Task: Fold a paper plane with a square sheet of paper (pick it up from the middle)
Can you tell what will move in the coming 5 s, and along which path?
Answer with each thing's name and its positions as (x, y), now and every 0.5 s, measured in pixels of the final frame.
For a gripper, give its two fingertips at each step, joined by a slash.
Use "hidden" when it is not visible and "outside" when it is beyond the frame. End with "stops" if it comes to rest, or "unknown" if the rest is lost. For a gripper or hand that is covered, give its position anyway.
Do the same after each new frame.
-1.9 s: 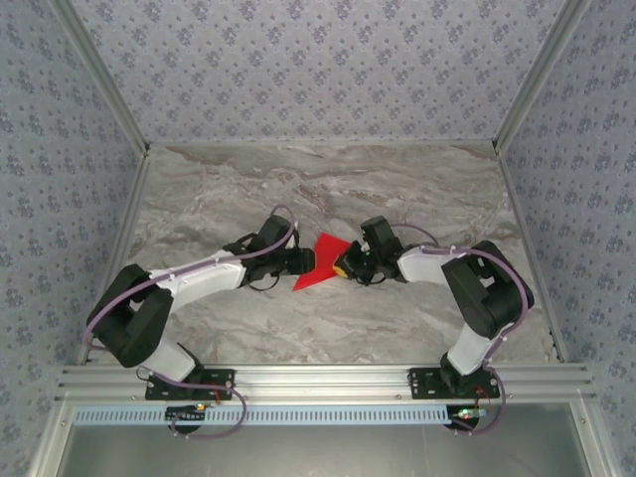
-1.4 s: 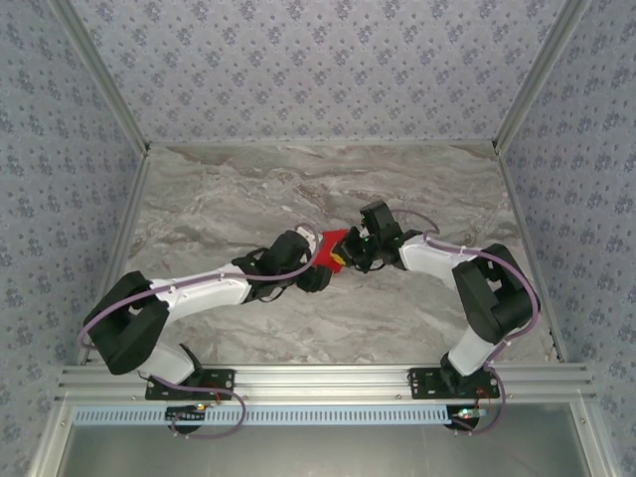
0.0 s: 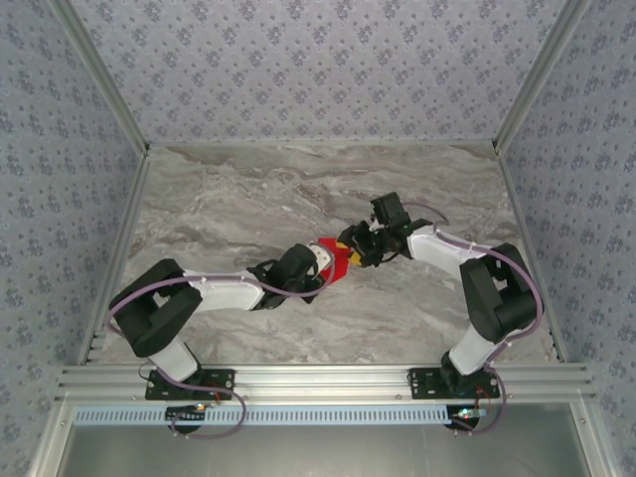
robot's right gripper: (338, 245)/(348, 256) (343, 250)/(355, 258) (328, 263)/(337, 268) (325, 263)/(335, 268) (324, 264)/(334, 269) stops

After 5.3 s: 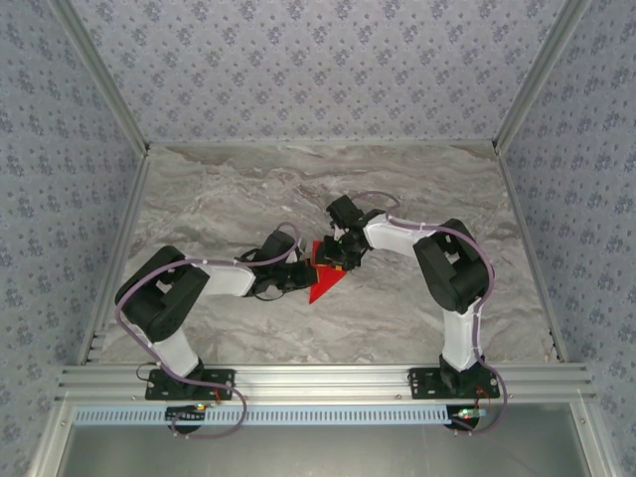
robot's right gripper: (321, 266)/(334, 269) (321, 266)/(334, 269) (326, 260)/(339, 263) (323, 259)/(324, 259) (326, 264)/(327, 264) (342, 252)/(342, 252) (326, 262)/(326, 262) (324, 263)/(324, 263) (349, 226)/(349, 226) (323, 258)/(323, 258) (325, 263)/(325, 263)

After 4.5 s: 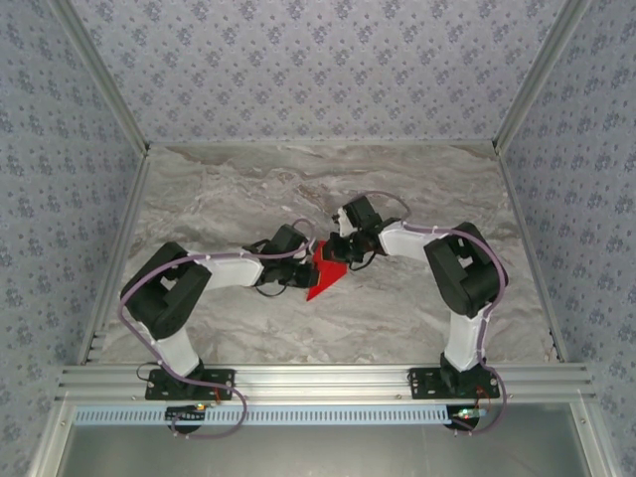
robot's left gripper: (316, 280)/(316, 280) (314, 273)/(314, 273) (320, 276)/(320, 276) (315, 289)/(315, 289) (313, 292)/(313, 292) (306, 302)/(306, 302) (307, 289)/(307, 289) stops
robot's right gripper: (323, 257)/(323, 257) (325, 263)/(325, 263) (324, 262)/(325, 262) (324, 262)/(324, 262) (324, 262)/(324, 262) (324, 262)/(324, 262) (324, 262)/(324, 262) (324, 262)/(324, 262) (322, 267)/(323, 267) (312, 277)/(312, 277) (315, 277)/(315, 277)

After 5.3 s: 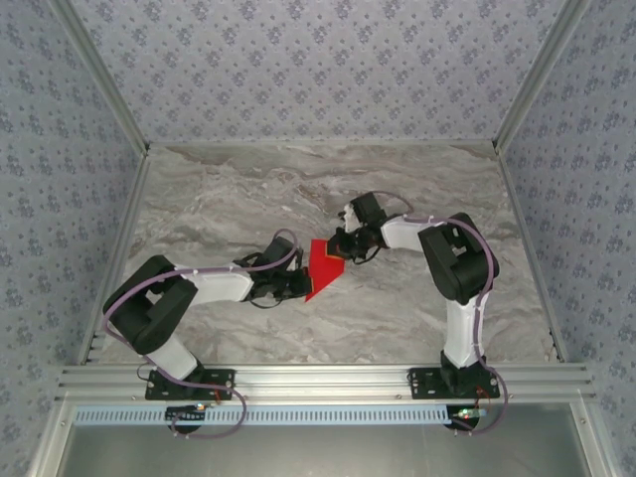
red folded paper: (324, 265) (323, 266) (323, 267) (323, 267) (323, 267) (323, 267) (322, 267) (323, 266) (322, 267) (320, 267) (322, 246)
robot's left gripper: (309, 290)/(309, 290) (309, 291)/(309, 291) (309, 291)/(309, 291) (318, 267)/(320, 267) (320, 279)/(320, 279) (313, 302)/(313, 302) (307, 280)/(313, 279) (280, 263)/(302, 254) (277, 265)/(301, 255) (273, 265)/(301, 254) (275, 264)/(300, 249)
robot's right gripper: (327, 253)/(328, 254) (340, 234)/(340, 234) (322, 259)/(322, 259) (322, 259)/(322, 259) (321, 259)/(322, 259) (322, 259)/(322, 259) (322, 255)/(325, 256) (331, 246)/(342, 252) (321, 254)/(331, 259) (311, 254)/(318, 257) (318, 240)/(318, 240)

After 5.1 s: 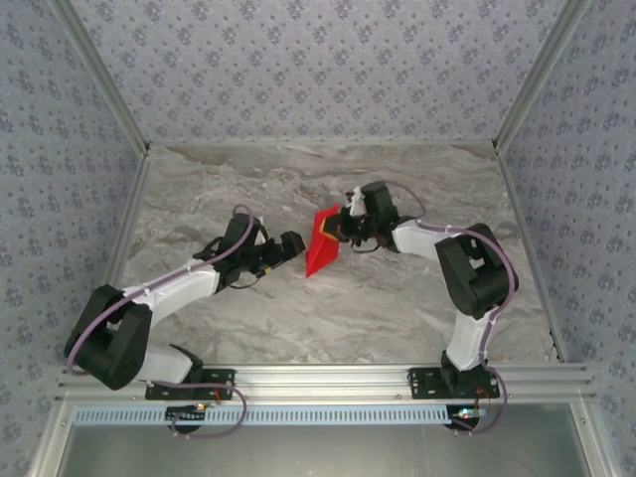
red folded paper: (323, 241) (318, 216) (320, 216) (296, 218) (266, 233) (273, 241) (280, 249) (284, 254) (302, 257) (315, 256) (316, 254)
robot's left gripper: (278, 262)/(302, 246) (307, 242)/(317, 226) (311, 228)/(313, 225) (298, 236)/(299, 235) (259, 236)/(263, 236) (280, 250)/(299, 253) (250, 244)/(282, 234) (218, 269)/(246, 249) (224, 268)/(251, 247) (243, 266)/(268, 247) (273, 272)/(294, 254)
robot's right gripper: (320, 230)/(320, 230) (316, 203)/(316, 203) (314, 206)/(314, 206) (332, 209)/(343, 220) (354, 217)/(376, 226) (361, 227)/(385, 236) (320, 249)/(339, 250) (277, 263)/(288, 262) (300, 271)/(308, 267) (315, 263)/(325, 260) (320, 262)/(329, 262)

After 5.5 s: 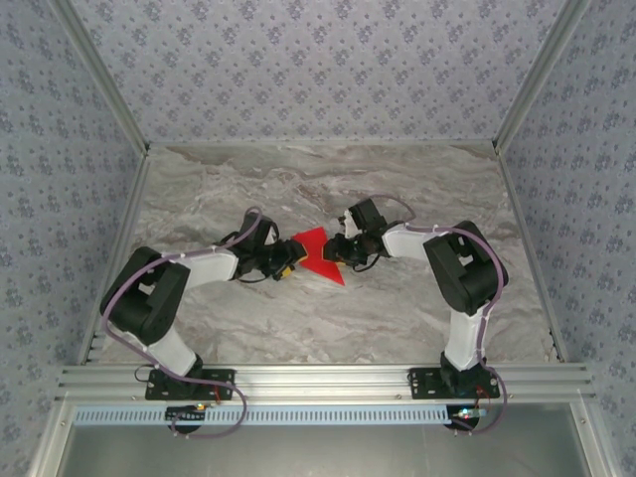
robot's left gripper: (294, 268)/(305, 257) (297, 266)/(306, 256) (302, 264)/(308, 256) (308, 259)/(309, 258) (308, 258)/(309, 258) (309, 256)/(309, 256) (309, 255)/(309, 255) (293, 246)/(299, 238) (274, 253)/(282, 242) (298, 258)/(303, 252) (305, 257)/(308, 252)
robot's right gripper: (323, 258)/(331, 260) (324, 257)/(331, 260) (324, 257)/(331, 260) (321, 257)/(331, 259) (317, 267)/(331, 258) (315, 274)/(326, 260) (316, 269)/(321, 261) (319, 263)/(319, 263) stops

